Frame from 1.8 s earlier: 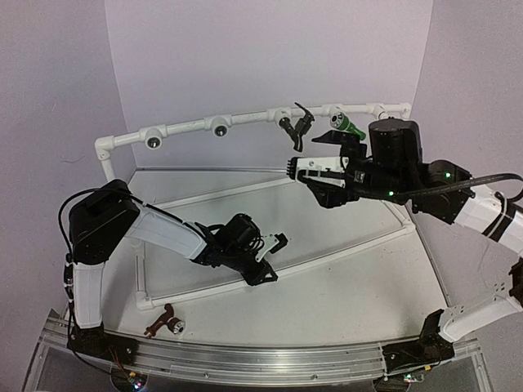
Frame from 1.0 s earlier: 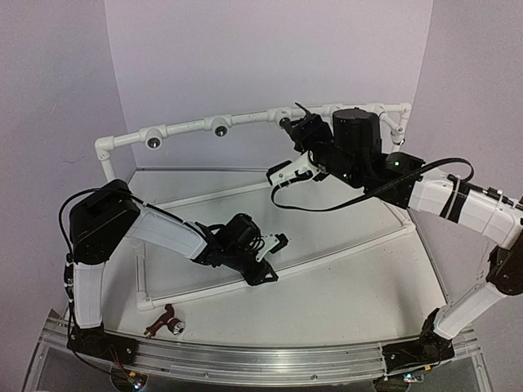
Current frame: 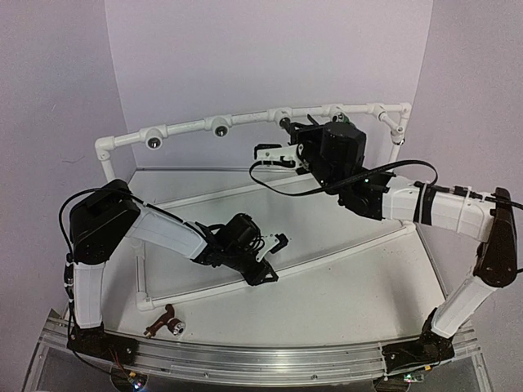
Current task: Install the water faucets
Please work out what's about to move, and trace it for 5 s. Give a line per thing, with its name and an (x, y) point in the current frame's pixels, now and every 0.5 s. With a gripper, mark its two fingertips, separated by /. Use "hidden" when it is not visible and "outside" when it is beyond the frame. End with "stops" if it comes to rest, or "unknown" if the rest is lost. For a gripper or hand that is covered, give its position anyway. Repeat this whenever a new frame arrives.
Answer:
dark metal faucet: (300, 132) (297, 138) (293, 142) (289, 143) (289, 143) (289, 143) (289, 143) (286, 141) (280, 134) (290, 127) (301, 128)
robot's right gripper: (293, 132)/(292, 123) (287, 131)/(294, 123) (281, 131)/(291, 132) (277, 126)/(289, 133) (288, 138)/(322, 127) (298, 173)/(292, 133) (290, 159)/(276, 134) (287, 141)/(281, 129) (280, 129)/(281, 120) (285, 120)/(296, 117) (291, 115)/(306, 125)

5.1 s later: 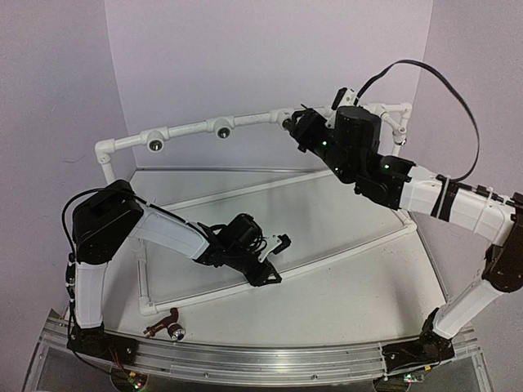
dark metal faucet: (302, 129) (303, 129) (303, 129) (303, 129) (303, 132) (297, 139) (287, 138) (289, 141) (290, 142) (289, 140) (287, 137)
robot's right gripper: (293, 112)/(312, 124) (298, 156)/(326, 121) (306, 169)/(295, 132) (305, 146)/(293, 122) (292, 134)/(291, 127) (287, 127)/(292, 122) (284, 118)/(289, 122) (283, 123)/(302, 136) (300, 155)/(326, 124) (304, 155)/(305, 114) (282, 142)/(281, 132)

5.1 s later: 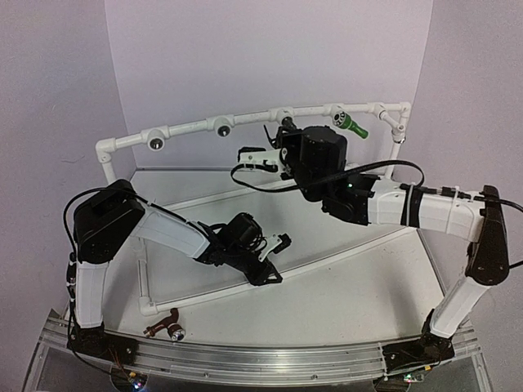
dark metal faucet: (286, 136) (296, 126) (304, 131) (304, 131) (304, 131) (304, 131) (301, 133) (293, 135) (285, 138) (289, 142) (289, 143)
robot's right gripper: (281, 137)/(280, 126) (287, 114)/(298, 113) (293, 118)/(311, 136) (287, 172)/(316, 165) (316, 144)/(341, 111) (314, 154)/(319, 110) (304, 140)/(305, 121) (288, 142)/(296, 135) (271, 129)/(278, 134) (280, 140)/(306, 141) (309, 160)/(329, 123)

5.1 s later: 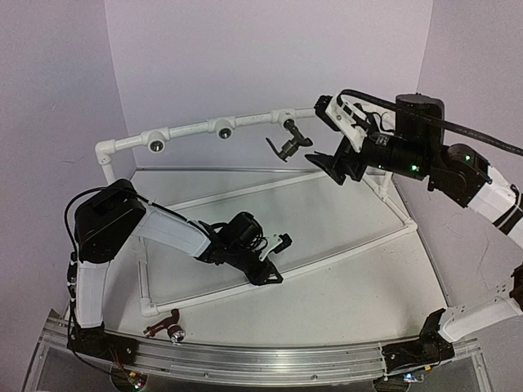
dark metal faucet: (289, 143) (289, 143) (288, 141) (289, 134) (295, 127) (300, 127) (300, 127) (299, 126) (290, 122) (278, 117) (273, 115)
white pipe frame: (260, 197) (260, 197) (260, 197) (260, 197) (260, 197) (260, 197) (260, 197) (259, 195) (256, 189) (253, 182) (251, 180)
robot's left gripper: (277, 279)/(281, 284) (276, 279)/(280, 283) (276, 279)/(280, 283) (276, 278)/(280, 283) (276, 278)/(280, 283) (276, 278)/(280, 283) (276, 278)/(280, 283) (276, 275)/(280, 279) (267, 266)/(271, 269) (241, 252)/(251, 257) (188, 274)/(205, 273)
robot's right gripper: (308, 156)/(327, 117) (293, 158)/(289, 120) (294, 144)/(284, 125) (287, 137)/(287, 127) (286, 125)/(296, 119) (289, 123)/(299, 121) (296, 134)/(329, 127) (328, 188)/(352, 167) (313, 231)/(342, 217) (293, 265)/(321, 254) (273, 264)/(298, 255)

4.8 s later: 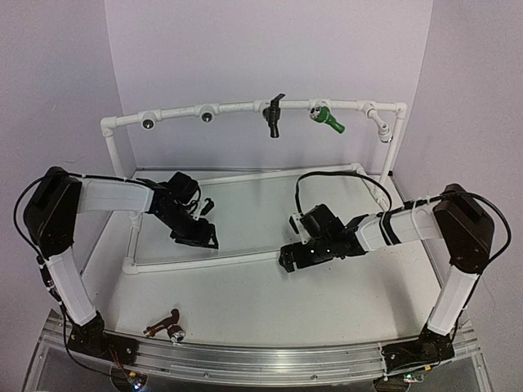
reddish-brown faucet: (168, 326) (168, 326) (171, 322) (195, 298) (236, 261) (250, 256) (258, 256) (266, 237) (267, 227) (267, 231) (266, 241)
robot's left gripper: (200, 244)/(218, 246) (171, 310)/(191, 310) (168, 318)/(180, 318) (198, 282)/(206, 283) (245, 240)/(252, 240) (254, 241)/(261, 241) (248, 239)/(271, 240) (233, 234)/(249, 233) (247, 236)/(250, 236) (247, 235)/(249, 235) (245, 245)/(246, 247)
robot's right gripper: (280, 262)/(307, 252) (267, 264)/(292, 254) (269, 269)/(294, 260) (269, 265)/(293, 258) (258, 263)/(276, 258) (245, 266)/(257, 265) (246, 265)/(253, 265) (263, 248)/(267, 247) (264, 240)/(264, 238) (262, 242)/(262, 239) (257, 249)/(264, 242)

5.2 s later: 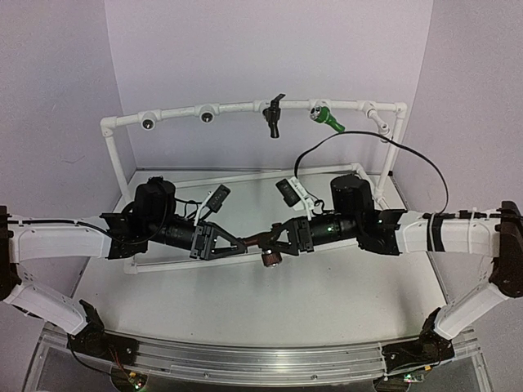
reddish-brown faucet: (266, 246) (265, 249) (264, 251) (273, 251) (287, 249) (291, 246) (290, 240) (279, 224) (262, 189) (244, 151) (226, 148)
robot's left gripper: (245, 247)/(246, 249) (245, 249)/(246, 251) (246, 251)/(247, 253) (235, 247)/(240, 250) (179, 252)/(200, 249) (177, 253)/(199, 253) (193, 263)/(207, 262) (220, 264)/(237, 266) (229, 270)/(246, 283) (233, 277)/(243, 289) (240, 277)/(242, 278)
robot's right gripper: (255, 246)/(261, 241) (252, 250)/(254, 247) (249, 249)/(251, 247) (251, 250)/(253, 249) (279, 244)/(282, 244) (282, 241)/(286, 240) (284, 237)/(288, 235) (267, 228)/(272, 223) (254, 172)/(260, 165) (229, 143)/(234, 134) (215, 141)/(218, 132)

